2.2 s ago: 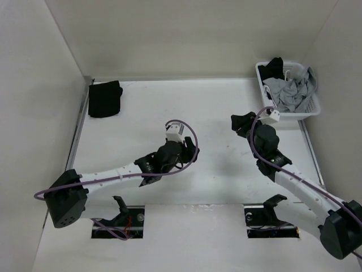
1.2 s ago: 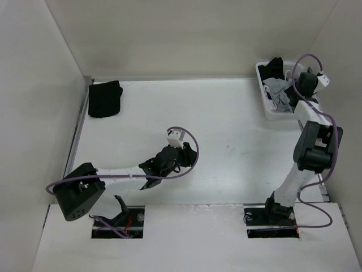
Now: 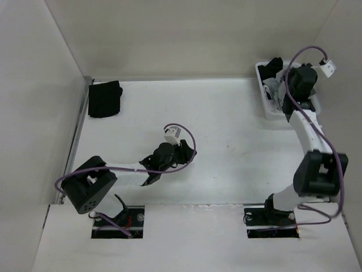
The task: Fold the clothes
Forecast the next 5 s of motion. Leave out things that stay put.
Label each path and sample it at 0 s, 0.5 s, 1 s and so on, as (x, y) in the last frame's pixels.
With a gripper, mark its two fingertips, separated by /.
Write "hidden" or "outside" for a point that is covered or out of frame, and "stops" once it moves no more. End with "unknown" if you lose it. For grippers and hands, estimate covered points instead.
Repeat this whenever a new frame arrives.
grey tank top: (288, 88) (241, 110) (205, 161) (198, 152) (198, 152) (193, 147) (184, 138) (181, 136) stops
robot's left gripper: (190, 151)/(196, 151) (170, 134)/(176, 134) (143, 134)/(149, 131) (153, 145)/(157, 144) (169, 162)/(175, 161) (175, 145)/(177, 144) (161, 122)/(163, 121) (144, 144)/(148, 142) (141, 158)/(144, 156) stops
robot's right gripper: (294, 68)/(294, 68) (271, 60)/(271, 60) (211, 84)/(211, 84) (209, 95)/(210, 96) (208, 166)/(209, 166) (213, 165)/(215, 166) (205, 143)/(205, 143) (173, 162)/(173, 162) (166, 170)/(169, 170) (169, 173)/(172, 173) (169, 173)/(170, 173)

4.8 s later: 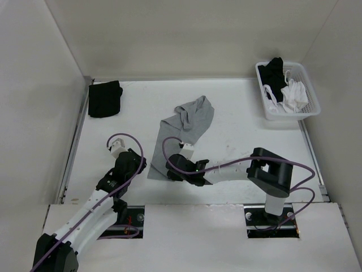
grey tank top: (181, 136) (182, 137) (184, 142) (187, 144) (187, 144) (183, 139) (182, 136) (183, 132) (185, 116) (187, 51) (192, 106)
robot's left gripper: (141, 161)/(144, 158) (147, 169)/(150, 167) (148, 175)/(153, 173) (146, 177)/(150, 175) (146, 177)/(151, 175) (150, 159)/(152, 159) (84, 97)/(85, 97) (110, 64)/(112, 63) (131, 52)/(132, 51) (105, 23)/(106, 22) (136, 131)/(138, 130)
robot's right gripper: (169, 173)/(170, 173) (175, 170)/(175, 170) (208, 163)/(208, 163) (218, 164)/(218, 164) (219, 165)/(219, 165) (222, 159)/(222, 159) (281, 98)/(281, 98) (271, 72)/(271, 72) (237, 51)/(237, 51) (266, 23)/(266, 23) (240, 144)/(240, 144)

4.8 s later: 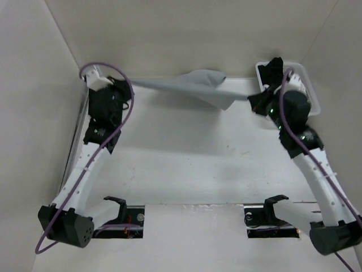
grey tank top: (195, 89) (188, 135) (187, 142) (190, 115) stops
robot's left gripper: (126, 80)/(128, 79) (129, 146)/(131, 145) (139, 135)/(141, 134) (157, 72)/(160, 70) (142, 124)/(147, 120) (144, 131)/(149, 126) (149, 130)/(151, 128) stops
robot's right gripper: (249, 95)/(249, 95) (229, 172)/(229, 172) (228, 156)/(228, 156) (236, 94)/(236, 94) (228, 112)/(228, 112) (224, 143)/(226, 144) (224, 142)/(228, 144) (221, 142)/(225, 145) (222, 145)/(225, 148) (221, 145)/(223, 148) (220, 144)/(221, 146)

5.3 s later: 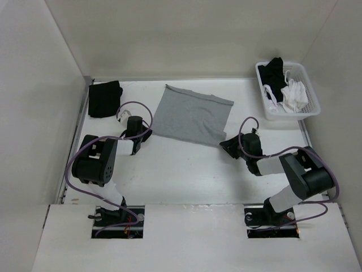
grey tank top: (192, 116) (191, 118) (186, 125) (177, 153) (180, 151) (182, 148) (181, 150) (181, 152) (181, 155) stops
robot's left gripper: (149, 131)/(150, 130) (149, 131)/(150, 130) (138, 113)/(139, 112) (121, 110)/(122, 109) (136, 122)/(137, 121) (142, 112)/(143, 111) (137, 134)/(138, 133) (134, 149)/(135, 148) (130, 153)/(133, 150) (148, 149)/(151, 147) (154, 146)/(157, 145)
robot's right gripper: (221, 143)/(223, 146) (223, 145)/(223, 145) (229, 130)/(229, 130) (241, 130)/(241, 130) (225, 120)/(225, 120) (227, 116)/(227, 116) (224, 147)/(224, 147) (222, 167)/(222, 167) (221, 170)/(227, 173) (220, 163)/(222, 165) (224, 156)/(224, 156)

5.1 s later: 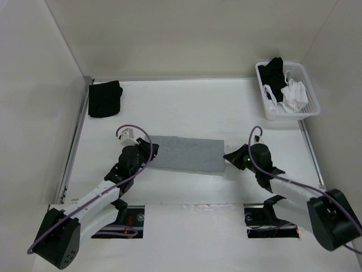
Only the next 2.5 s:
grey tank top: (184, 155) (191, 151) (181, 154) (177, 156) stops
robot's left gripper: (154, 146)/(157, 145) (157, 145)/(160, 143) (143, 140)/(146, 138) (149, 145)/(152, 143) (142, 148)/(147, 144) (130, 154)/(136, 148)
robot's right gripper: (224, 156)/(224, 156) (214, 137)/(214, 137) (164, 151)/(164, 151) (171, 156)/(171, 156) (205, 148)/(205, 148) (224, 128)/(229, 131)

